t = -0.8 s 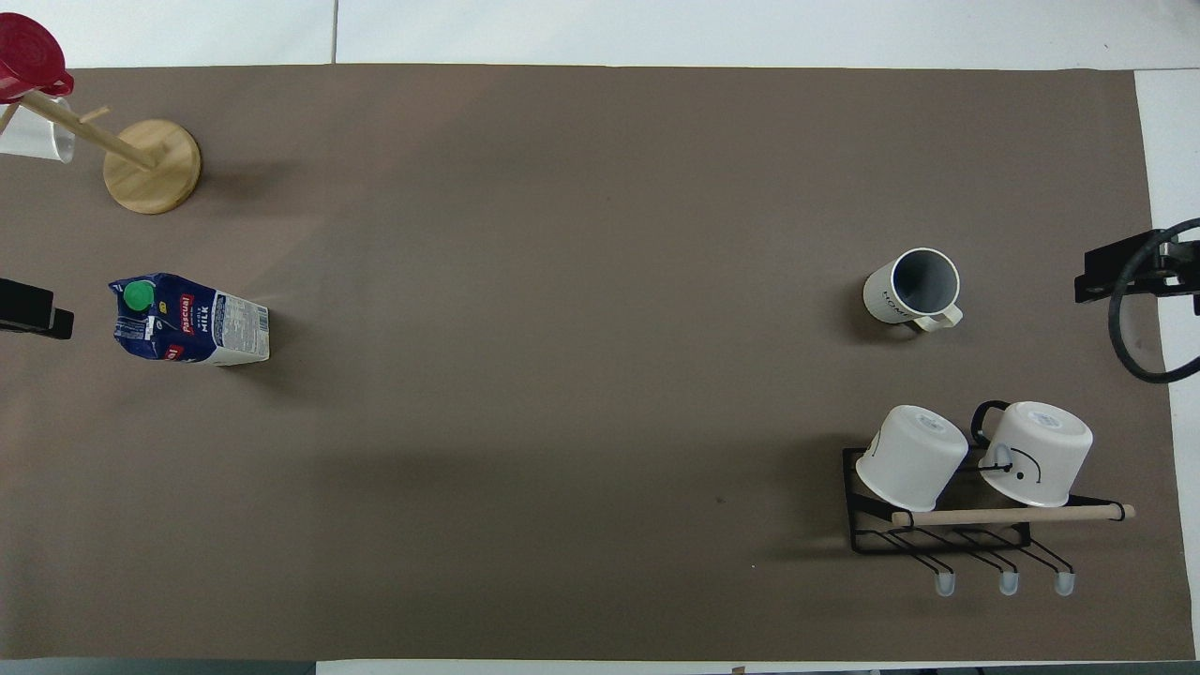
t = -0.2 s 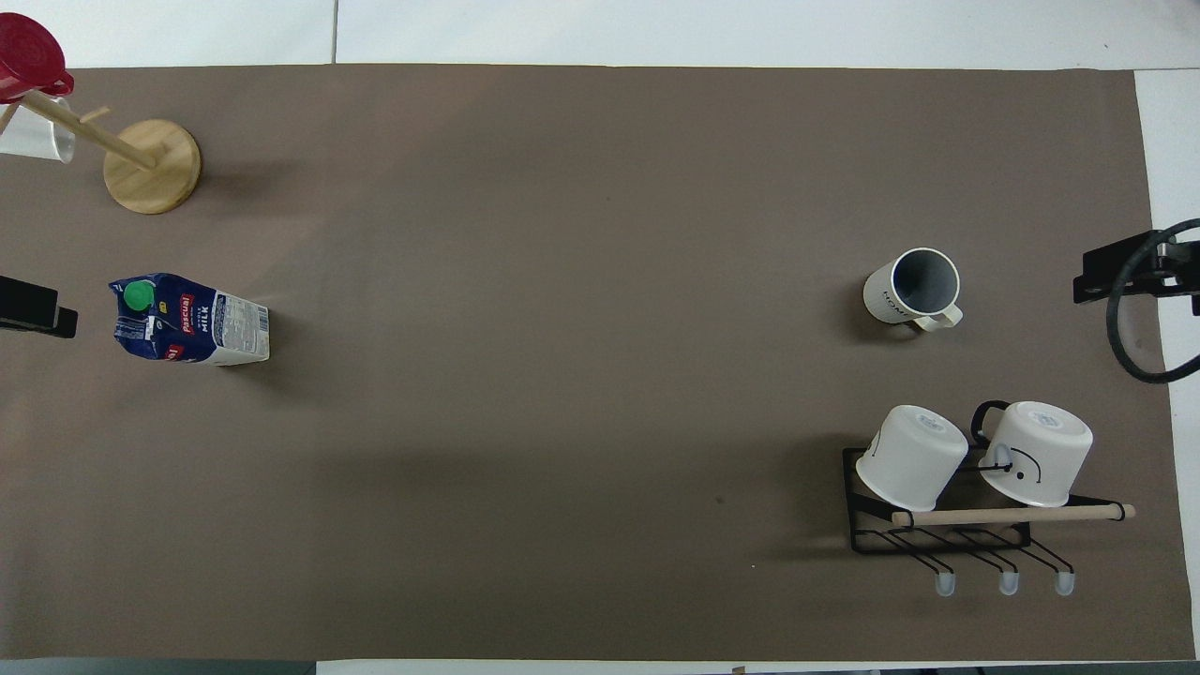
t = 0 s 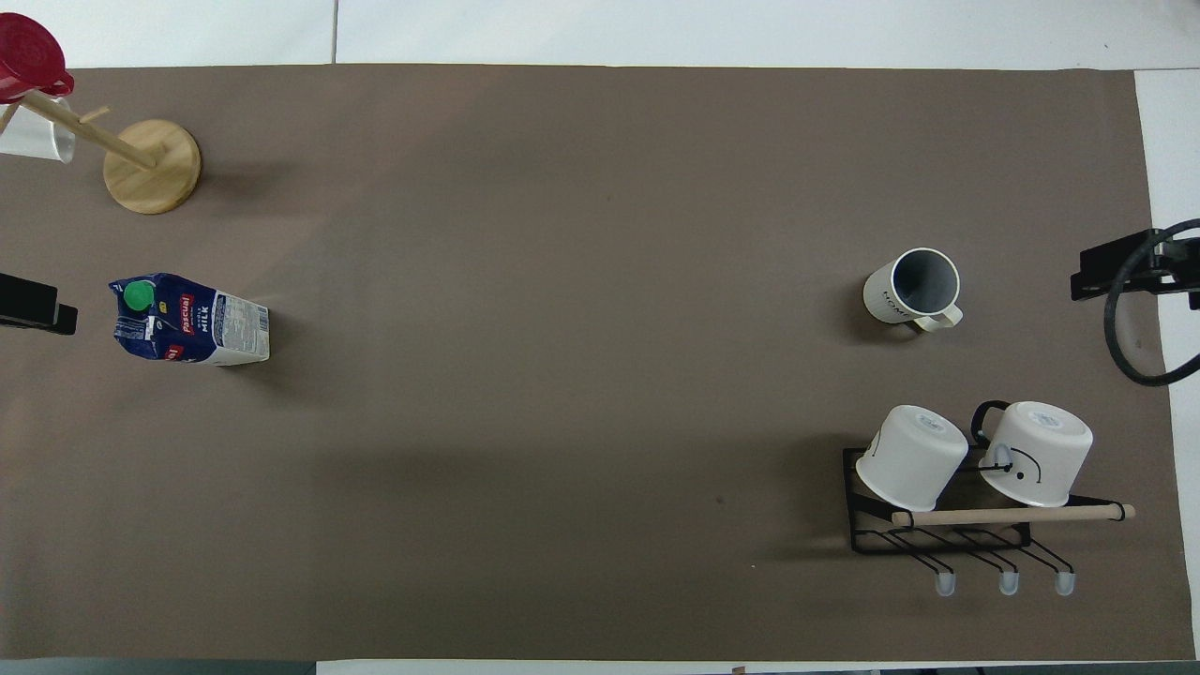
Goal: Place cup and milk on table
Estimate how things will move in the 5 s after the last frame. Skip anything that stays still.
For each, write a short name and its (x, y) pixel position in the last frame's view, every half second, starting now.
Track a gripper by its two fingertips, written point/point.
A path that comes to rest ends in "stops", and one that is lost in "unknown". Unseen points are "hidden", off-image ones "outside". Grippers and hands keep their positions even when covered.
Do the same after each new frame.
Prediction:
white mug with dark interior: (913, 289) (913, 289) (913, 289) (913, 289) (913, 289) (913, 289) (896, 274) (745, 289) (666, 302) (657, 304) (668, 300)
blue milk carton: (189, 321) (189, 321) (189, 321) (189, 321) (189, 321) (189, 321) (189, 321) (189, 321) (171, 311) (200, 296) (354, 302)
robot's left gripper: (61, 319)/outside (74, 308)/outside (72, 308)/outside (104, 293)/(5, 298) (164, 297)/(80, 303) (185, 306)/(106, 313) (174, 299)/(98, 307) (181, 301)/(112, 308) (149, 292)/(116, 295) (150, 275)/(113, 278) (359, 288)/(323, 292)
robot's right gripper: (1193, 296)/(1082, 288) (1179, 283)/(1071, 285) (1069, 252)/(990, 274) (986, 266)/(921, 290) (971, 263)/(919, 283) (953, 273)/(919, 286) (931, 264)/(928, 265) (778, 265)/(775, 266) (685, 304)/(682, 304) (689, 305)/(686, 304) (706, 305)/(682, 301)

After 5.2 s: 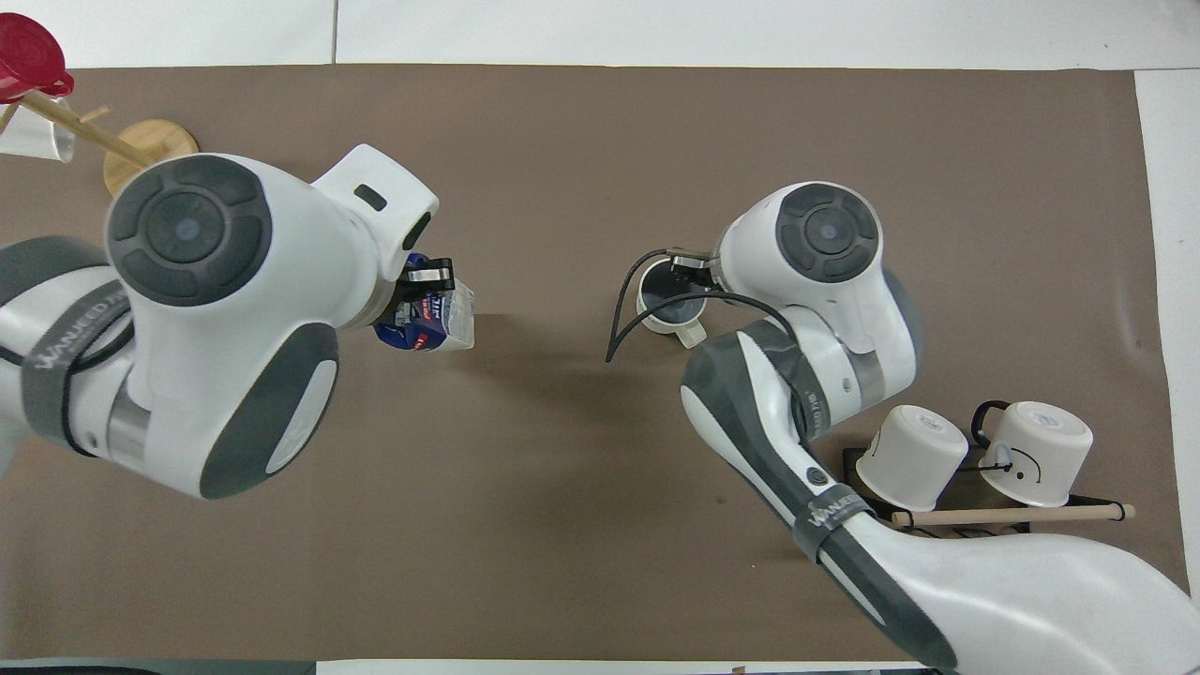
blue milk carton: (418, 306) (535, 300) (594, 298) hidden (600, 298) stops
robot's left gripper: (413, 284)/(378, 289) (533, 274)/(500, 280) (593, 280)/(562, 286) (609, 285)/(575, 291) (619, 264)/(540, 279) (487, 220)/(397, 246) (273, 245)/(177, 260) (106, 263)/(6, 269) (79, 283)/outside (87, 294)/outside (91, 295)/outside
robot's right gripper: (739, 285)/(696, 276) (929, 238)/(841, 224) (1079, 273)/(974, 261) (1182, 307)/(1072, 294) (1162, 300)/(1053, 290) (1161, 289)/(1052, 279) (1158, 292)/(1050, 285) (1158, 294)/(1050, 286) (1157, 292)/(1049, 285) (1172, 289)/(1061, 286) (1160, 287)/(1051, 284)

